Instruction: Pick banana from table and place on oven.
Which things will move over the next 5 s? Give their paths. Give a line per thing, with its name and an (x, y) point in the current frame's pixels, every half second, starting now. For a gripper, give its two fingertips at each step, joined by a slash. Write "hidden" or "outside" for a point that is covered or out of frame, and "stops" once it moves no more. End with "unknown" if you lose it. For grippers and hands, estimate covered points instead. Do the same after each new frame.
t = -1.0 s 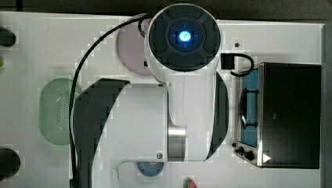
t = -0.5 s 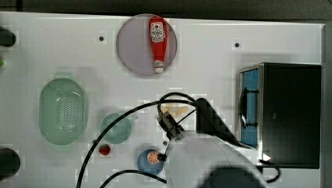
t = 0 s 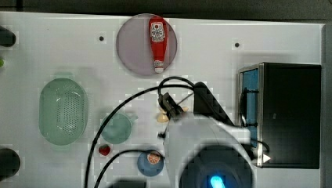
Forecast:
peeled toy banana: (173, 112) (173, 112) (173, 112) (173, 112) (174, 111) (178, 106) (187, 95) (238, 97) (282, 110) hidden hidden
gripper: (192, 134)/(170, 105) (180, 128)/(165, 107) (178, 128)/(166, 110) (176, 122)/(168, 110) (174, 117)/(170, 111) (179, 112)/(173, 104) (191, 99)/(183, 87) (247, 107)/(241, 95) (299, 124)/(293, 114) (308, 132)/(299, 123) (313, 126)/(290, 107)

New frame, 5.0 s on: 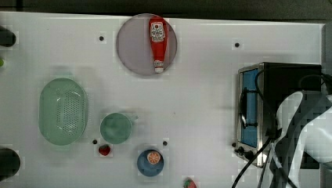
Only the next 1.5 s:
gripper: (312, 127)/(288, 108) (290, 106)/(265, 89) (217, 90)/(194, 67) (185, 111)/(156, 85)

